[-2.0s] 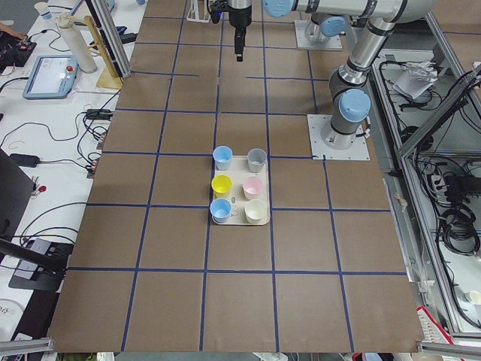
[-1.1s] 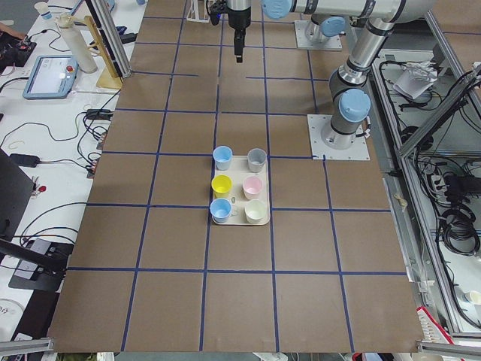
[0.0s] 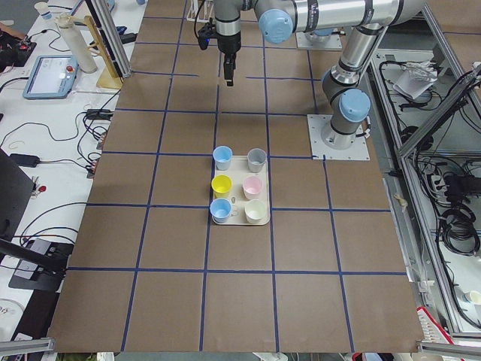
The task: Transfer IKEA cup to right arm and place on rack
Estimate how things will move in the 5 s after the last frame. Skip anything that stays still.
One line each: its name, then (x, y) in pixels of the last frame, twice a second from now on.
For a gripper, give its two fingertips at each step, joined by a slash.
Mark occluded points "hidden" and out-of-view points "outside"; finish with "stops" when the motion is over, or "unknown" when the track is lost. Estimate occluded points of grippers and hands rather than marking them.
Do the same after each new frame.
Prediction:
light blue cup: (222, 157) (222, 157) (222, 157) (222, 157) (222, 157) (222, 157) (222, 157) (221, 154) (219, 149) (217, 118) (215, 70)
robot's left gripper: (231, 85)/(233, 69) (228, 97)/(230, 81) (227, 103)/(230, 86) (218, 133)/(225, 115) (206, 161)/(220, 146) (203, 170)/(218, 156) (204, 172)/(219, 157) (208, 171)/(218, 160) (213, 161)/(213, 160) (211, 132)/(212, 132) (219, 84)/(219, 83)

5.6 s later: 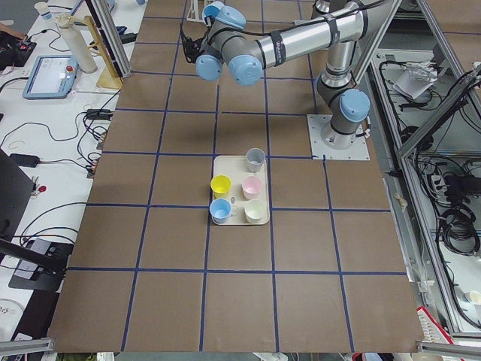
robot's left gripper: (217, 28)/(217, 27) (218, 8)/(218, 7) (226, 2)/(226, 2) outside outside stops

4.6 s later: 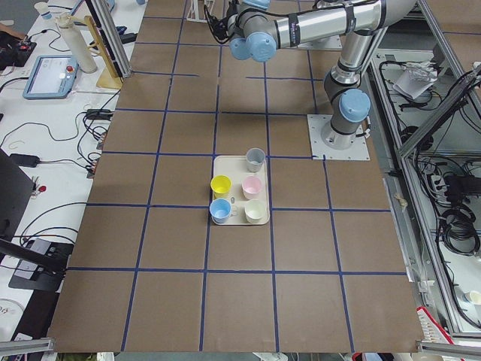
robot's left gripper: outside outside (232, 15)/outside (235, 24)/(225, 1) (245, 55)/(237, 32) (245, 68)/(239, 49) (240, 69)/(236, 53) (240, 73)/(237, 59) stops
robot's right gripper: outside outside outside outside outside outside/(236, 3) outside outside outside outside outside

